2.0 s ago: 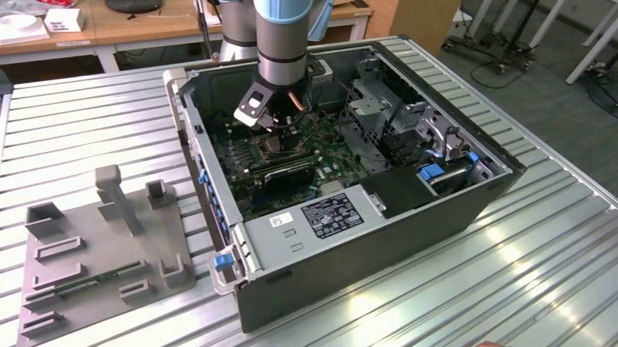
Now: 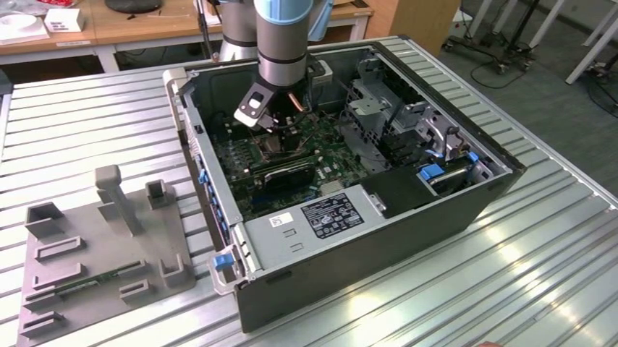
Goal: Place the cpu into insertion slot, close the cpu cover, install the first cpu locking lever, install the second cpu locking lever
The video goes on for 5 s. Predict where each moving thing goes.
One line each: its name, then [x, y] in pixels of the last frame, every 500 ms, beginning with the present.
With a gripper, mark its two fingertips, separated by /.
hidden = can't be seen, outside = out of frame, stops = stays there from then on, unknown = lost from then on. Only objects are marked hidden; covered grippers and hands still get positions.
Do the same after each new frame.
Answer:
gripper: [287, 157]/[277, 138] [287, 157]/[277, 137] [287, 155]/[277, 135] [287, 152]/[277, 133] [288, 148]/[277, 129] stops

